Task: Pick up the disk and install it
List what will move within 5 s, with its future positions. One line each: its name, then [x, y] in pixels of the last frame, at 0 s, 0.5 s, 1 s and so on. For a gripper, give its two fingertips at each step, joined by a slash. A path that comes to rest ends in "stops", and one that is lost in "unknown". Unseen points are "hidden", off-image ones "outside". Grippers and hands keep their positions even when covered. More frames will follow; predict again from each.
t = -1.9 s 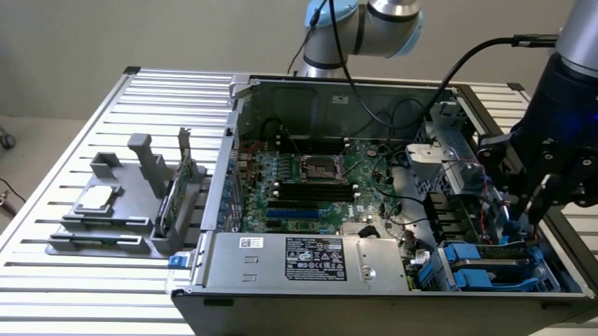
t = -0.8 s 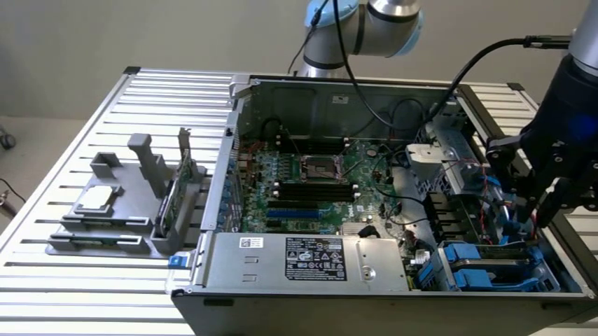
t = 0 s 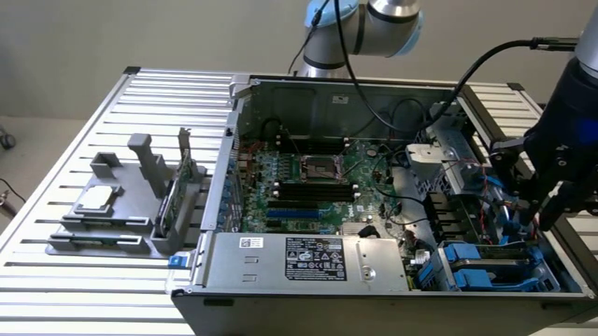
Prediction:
gripper: [538, 228]/[522, 224] [544, 233]/[528, 229] [549, 242]/[532, 237] [551, 249]/[534, 244] [550, 254]/[533, 248] [547, 258]/[531, 251] [547, 260]/[531, 253] [550, 256]/[533, 249] [559, 251]/[542, 244] stops

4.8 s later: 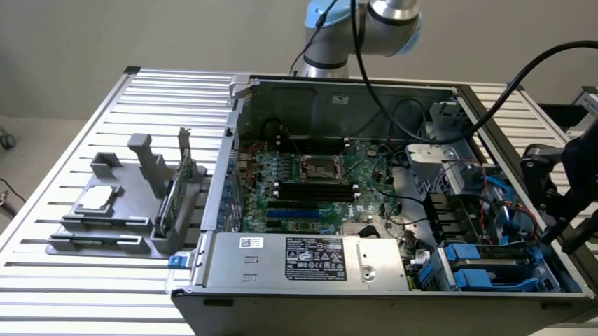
gripper: [562, 251]/[545, 243] [560, 253]/[543, 245] [558, 259]/[541, 251] [553, 265]/[537, 256] [549, 265]/[534, 255] [546, 261]/[531, 251] [545, 261]/[531, 251] [544, 262]/[530, 252] [541, 261]/[528, 251] [538, 257]/[525, 246] [535, 251]/[523, 240]

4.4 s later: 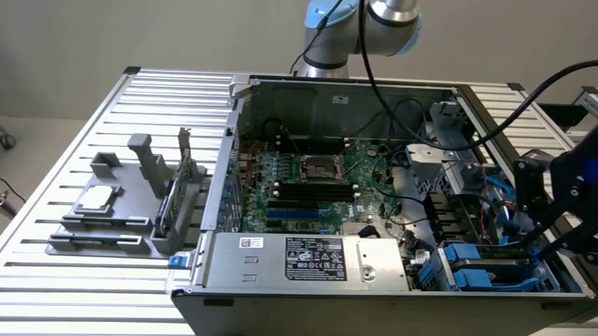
gripper: [539, 258]/[526, 247] [535, 252]/[523, 241] [533, 248]/[521, 237] [532, 248]/[521, 237] [529, 252]/[519, 241] [527, 256]/[517, 244] stops

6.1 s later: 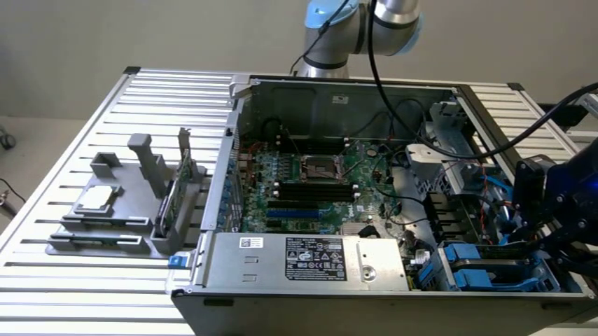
gripper: [522, 255]/[514, 243] [521, 255]/[513, 243] [521, 253]/[513, 242] [521, 252]/[513, 241] [521, 252]/[513, 240] [521, 252]/[513, 240] [519, 249]/[515, 243] [519, 248]/[515, 243] [521, 245]/[518, 240] [516, 242]/[512, 237] [503, 242]/[500, 237]

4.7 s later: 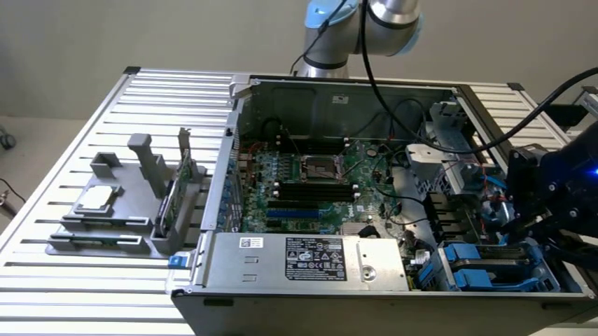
gripper: [510, 242]/[506, 237] [502, 242]/[498, 237] [502, 242]/[499, 237] [503, 244]/[500, 239] [503, 248]/[500, 243] [503, 252]/[500, 247] [501, 253]/[499, 247] [500, 248]/[498, 243] stops

